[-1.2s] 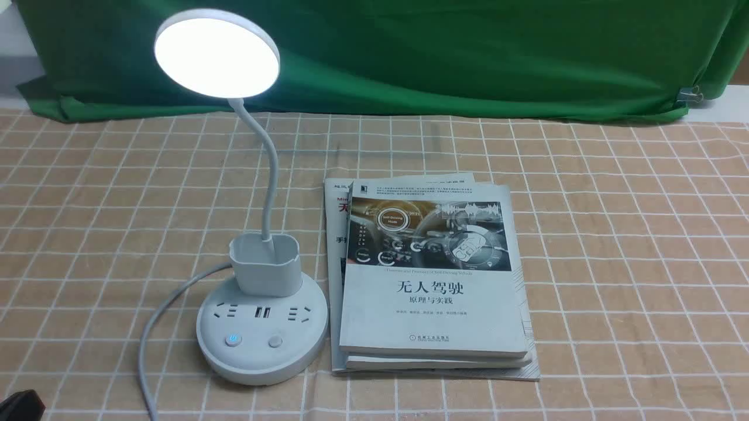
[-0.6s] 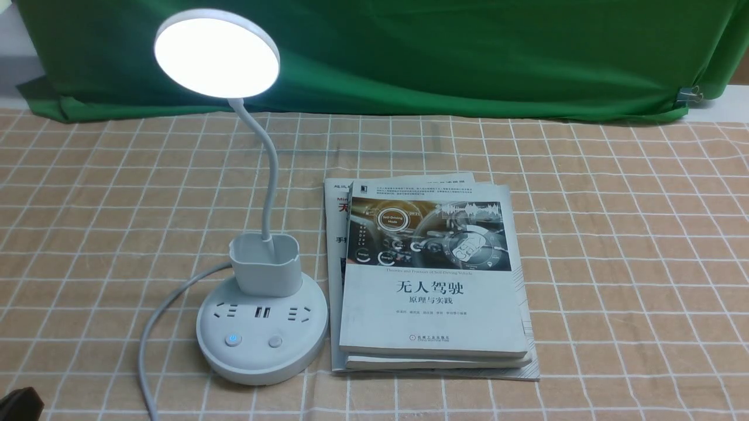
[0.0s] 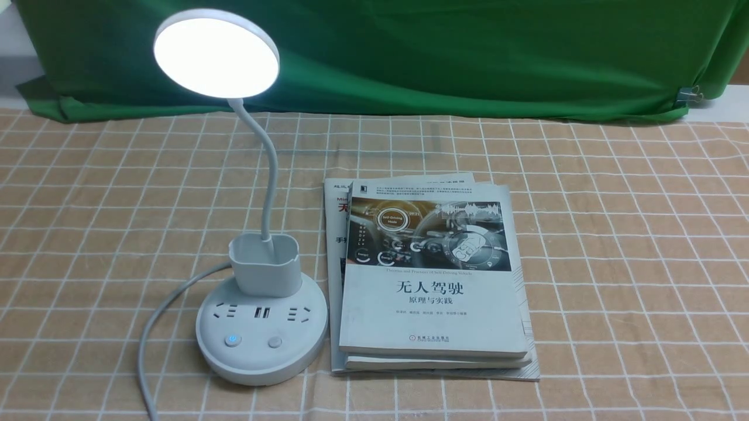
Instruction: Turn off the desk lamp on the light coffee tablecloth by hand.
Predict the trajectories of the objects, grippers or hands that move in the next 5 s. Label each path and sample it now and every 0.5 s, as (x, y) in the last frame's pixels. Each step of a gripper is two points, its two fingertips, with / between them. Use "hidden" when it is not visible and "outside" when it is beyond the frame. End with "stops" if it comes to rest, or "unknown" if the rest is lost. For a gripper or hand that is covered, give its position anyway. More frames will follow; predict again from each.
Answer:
robot's left gripper: outside (86, 356)/(88, 355) (190, 344)/(190, 344) (280, 344)/(280, 344) (283, 357)/(283, 357) (284, 320)/(284, 320) (280, 354)/(280, 354) (277, 327)/(278, 327) (268, 296)/(269, 296) (169, 346)/(169, 347) (145, 392)/(145, 392)

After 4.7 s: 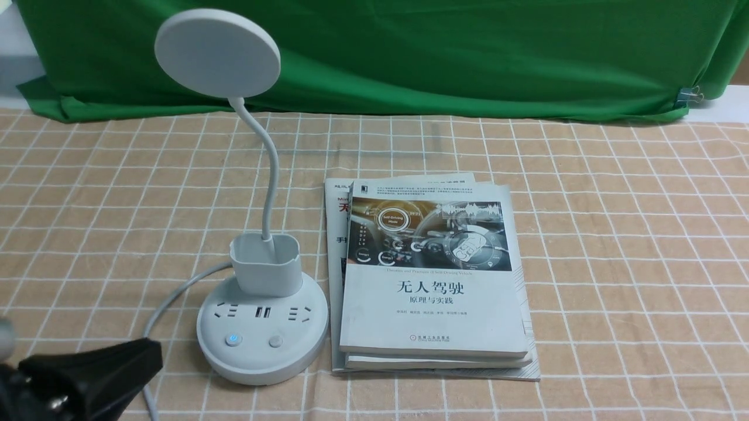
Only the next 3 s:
robot's left gripper: (146, 363)/(147, 364) (144, 392)/(145, 393) (32, 398)/(32, 398) (18, 408)/(19, 408) stops

